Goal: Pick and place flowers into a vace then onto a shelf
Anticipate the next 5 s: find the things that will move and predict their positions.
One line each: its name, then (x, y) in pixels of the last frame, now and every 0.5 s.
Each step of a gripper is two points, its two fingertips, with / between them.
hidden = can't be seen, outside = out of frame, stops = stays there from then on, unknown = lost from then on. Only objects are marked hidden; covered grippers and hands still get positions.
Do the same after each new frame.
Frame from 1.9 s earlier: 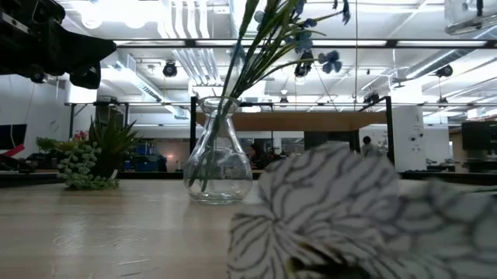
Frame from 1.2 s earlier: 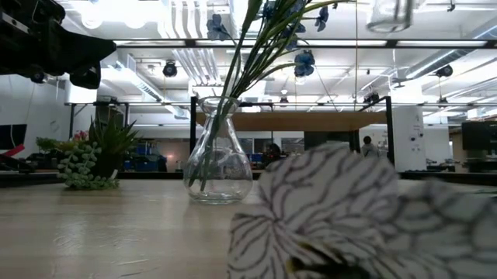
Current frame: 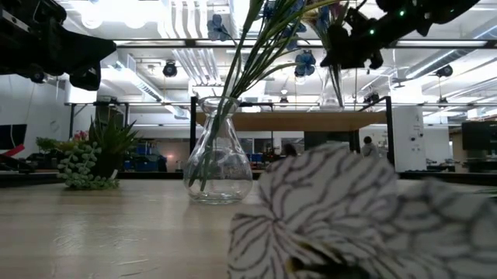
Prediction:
white veined flower bunch: (381, 215) (381, 215) (381, 215) (381, 215) (381, 215) (381, 215) (381, 215) (381, 215) (368, 205) (347, 188) (326, 170)
robot's right gripper: (322, 62)/(330, 65) (322, 74)/(330, 77) (321, 74)/(332, 78) (324, 58)/(336, 64) (351, 10)/(354, 24) outside outside outside/(452, 39) outside/(442, 140) outside/(417, 196) (436, 168)/(433, 167)

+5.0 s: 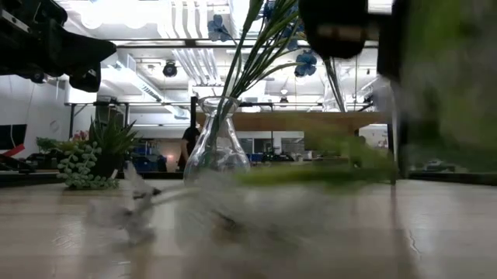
robot's left gripper: (111, 53)/(111, 53) (111, 51)/(111, 51) (111, 48)/(111, 48) (104, 2)/outside outside outside outside outside outside outside outside
robot's right gripper: (436, 168)/(433, 167) outside outside outside outside outside outside outside outside outside outside

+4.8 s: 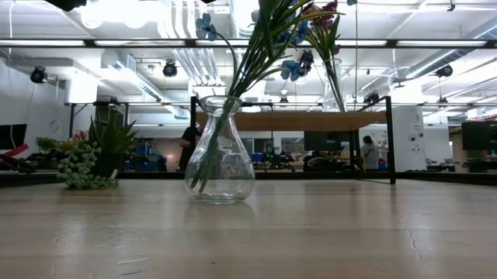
round glass vase: (221, 153) (221, 153) (221, 153) (220, 153) (220, 153) (203, 153) (169, 154) stops
blue flower bunch: (254, 66) (253, 65) (253, 65) (251, 64) (248, 64) (238, 64) (214, 64) (211, 64) stops
white veined flower bunch: hidden hidden (217, 5) (210, 7) (210, 8) (194, 27) (173, 53) stops
robot's left gripper: outside outside outside outside outside outside (180, 46)/(180, 46) (179, 49)/(179, 49) stops
robot's right gripper: outside outside outside outside outside outside outside outside (378, 40)/(374, 44) (402, 41)/(398, 45) (404, 51)/(400, 55)

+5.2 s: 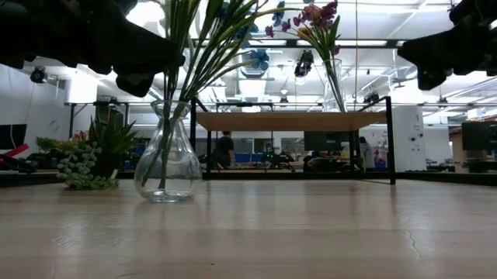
round glass vase: (169, 154) (169, 154) (169, 154) (169, 154) (169, 154) (167, 154) (174, 136) (185, 87) (188, 79) (199, 81) (210, 72)
blue flower bunch: (208, 64) (209, 64) (209, 64) (209, 64) (209, 64) (207, 64) (213, 50) (229, 20) (265, 28) (267, 31) (251, 26)
white veined flower bunch: (175, 54) (179, 56) (179, 56) (179, 56) (179, 56) (178, 56) (187, 42) (209, 13) (257, 19) (260, 24) (246, 19)
robot's left gripper: (180, 53)/(177, 46) (173, 49)/(162, 32) (137, 103)/(127, 90) (150, 125)/(135, 109) (176, 134)/(161, 120) (188, 141)/(176, 136) (192, 130)/(185, 125) (201, 66)/(198, 55) (207, 61)/(207, 55) (212, 54)/(213, 50) (214, 48)/(218, 44)

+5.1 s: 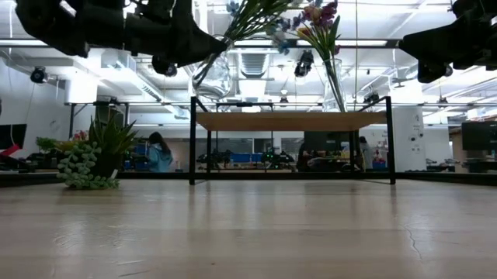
round glass vase: (213, 70) (224, 68) (251, 71) (248, 83) (243, 91) (240, 91) (239, 92) (235, 93) (229, 93) stops
blue flower bunch: (248, 25) (247, 25) (272, 27) (273, 42) (271, 49) (267, 48) (264, 47) (260, 48) (254, 48) stops
white veined flower bunch: (243, 19) (242, 19) (266, 21) (267, 35) (266, 43) (261, 42) (255, 42) (250, 44) (243, 44) stops
robot's left gripper: (214, 50)/(218, 46) (215, 46)/(219, 42) (242, 50)/(247, 48) (238, 71)/(244, 69) (237, 75)/(244, 74) (234, 81)/(240, 81) (232, 86)/(239, 85) (229, 88)/(240, 87) (218, 84)/(227, 82) (209, 69)/(219, 66) (206, 51)/(205, 45)

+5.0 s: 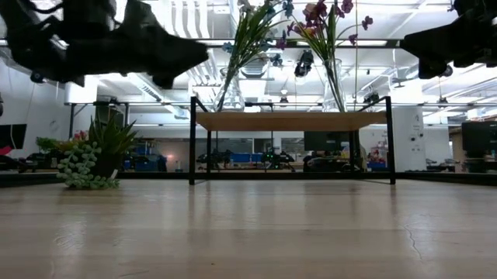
robot's left gripper: (206, 51)/(205, 45) (152, 56)/(152, 56) (132, 48)/(132, 48) (128, 53)/(128, 53) stops
robot's right gripper: (406, 41)/(403, 44) (406, 44)/(403, 47) (406, 43)/(403, 45) (404, 55)/(401, 58) (397, 58)/(394, 61) (397, 66)/(394, 68) stops

